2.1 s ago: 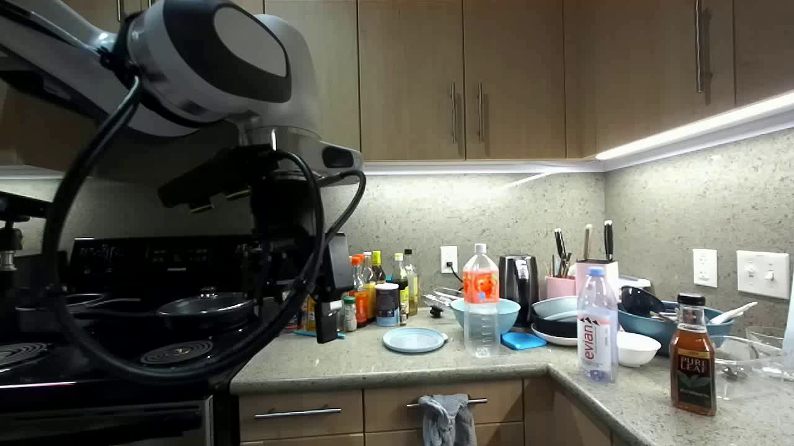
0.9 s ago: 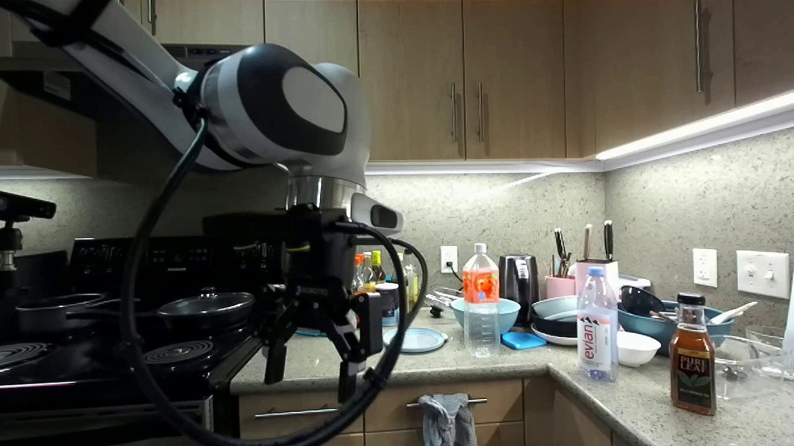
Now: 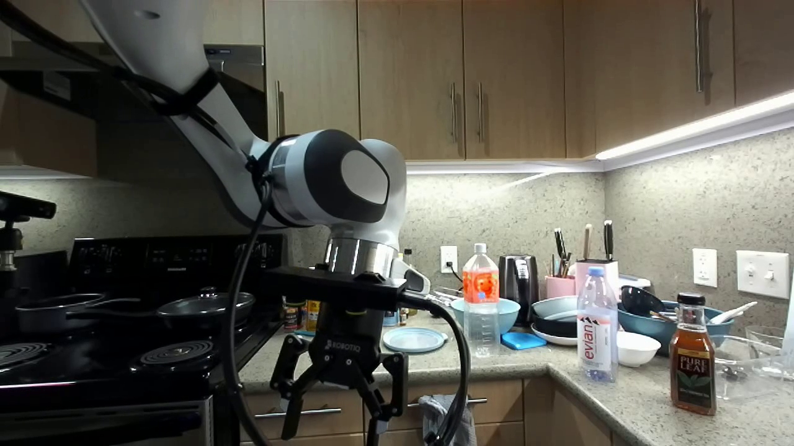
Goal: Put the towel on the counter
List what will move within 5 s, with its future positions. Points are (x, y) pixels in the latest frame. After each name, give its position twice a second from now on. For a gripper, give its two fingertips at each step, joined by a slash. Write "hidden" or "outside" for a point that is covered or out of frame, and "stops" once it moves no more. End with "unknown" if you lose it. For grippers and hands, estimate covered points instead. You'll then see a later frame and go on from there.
gripper: outside/(293, 441) (394, 436)/(327, 428) (398, 437)/(340, 432) (390, 430)/(336, 426) (402, 424)/(351, 423) outside outside (431, 442)/(388, 441) (452, 440)/(413, 441) (455, 430)/(417, 431) (457, 399)/(426, 398)

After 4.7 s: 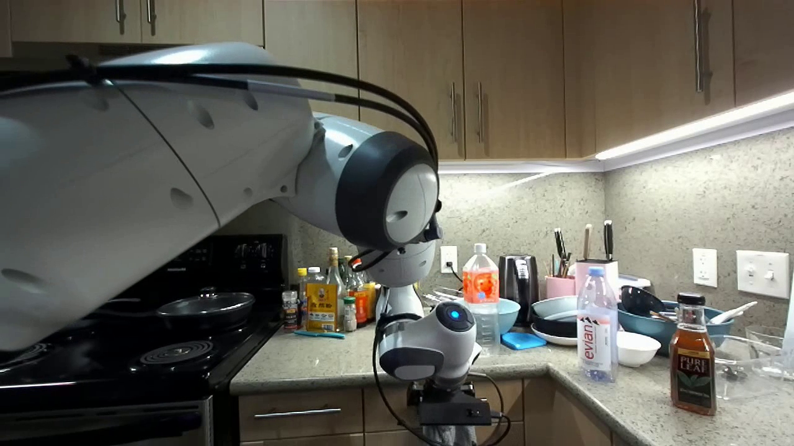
grey towel: (448, 424) (448, 424) (448, 424) (448, 424) (449, 424) (450, 424) (448, 419) (446, 413) (431, 378) (410, 349) (387, 336)
gripper: (456, 412)/(420, 412) (455, 399)/(430, 398) (461, 402)/(426, 400) (454, 403)/(423, 401) (445, 398)/(430, 397) (441, 393)/(437, 393) (439, 394)/(434, 394) (444, 404)/(439, 403) (429, 343)/(425, 342) (396, 299)/(393, 299) (374, 296)/(371, 296)

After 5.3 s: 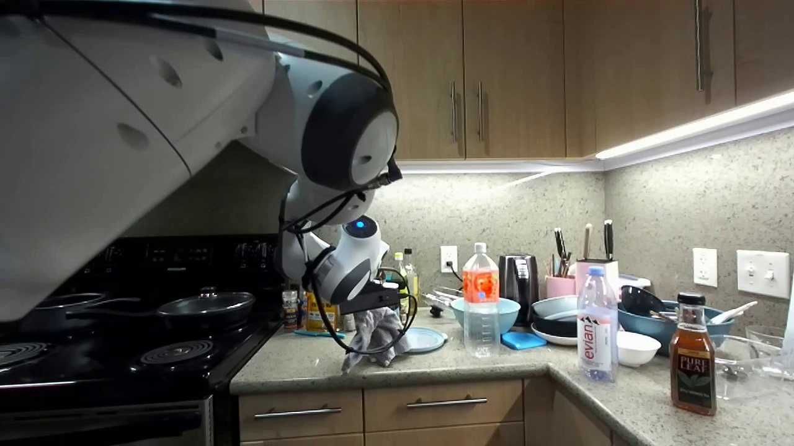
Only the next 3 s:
gripper: (360, 301)/(356, 302) (348, 322)/(344, 323) (367, 349)/(354, 352) (378, 340)/(351, 348) (390, 294)/(362, 305) stops

